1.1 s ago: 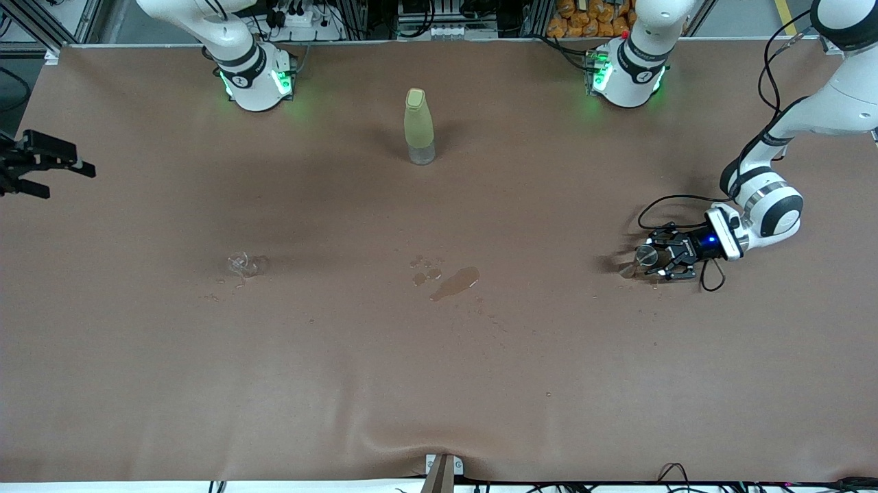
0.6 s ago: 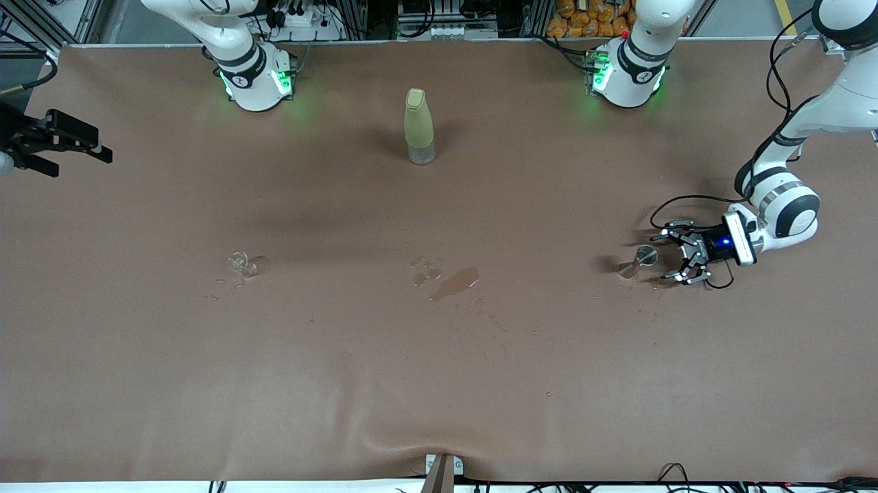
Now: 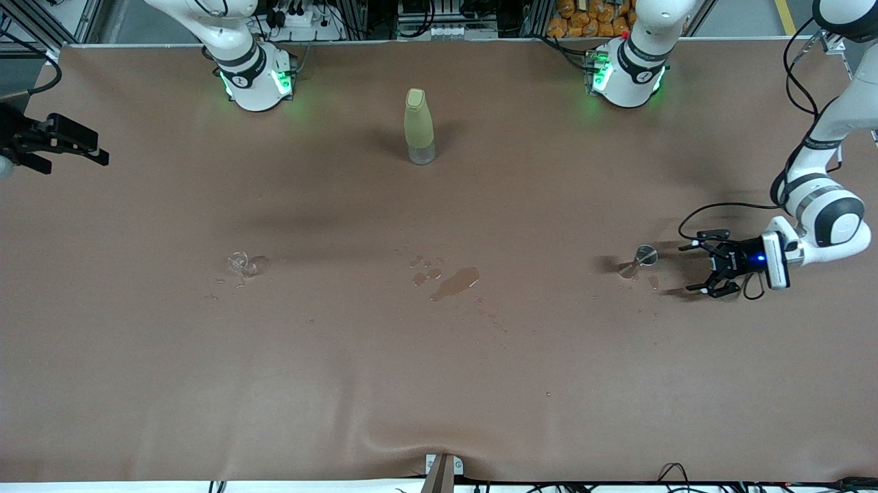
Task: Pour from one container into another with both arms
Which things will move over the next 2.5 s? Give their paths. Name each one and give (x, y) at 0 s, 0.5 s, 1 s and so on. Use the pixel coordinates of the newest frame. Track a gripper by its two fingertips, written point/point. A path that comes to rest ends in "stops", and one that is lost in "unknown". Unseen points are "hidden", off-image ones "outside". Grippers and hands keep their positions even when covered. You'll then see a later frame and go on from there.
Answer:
robot's left gripper: (681, 252)/(689, 289) (723, 255)/(731, 291) (756, 247)/(779, 276) (774, 251)/(812, 265) (763, 254)/(809, 259) (764, 249)/(815, 249)
robot's right gripper: (54, 169)/(107, 161) (46, 170)/(102, 166) (34, 174)/(90, 171) stops

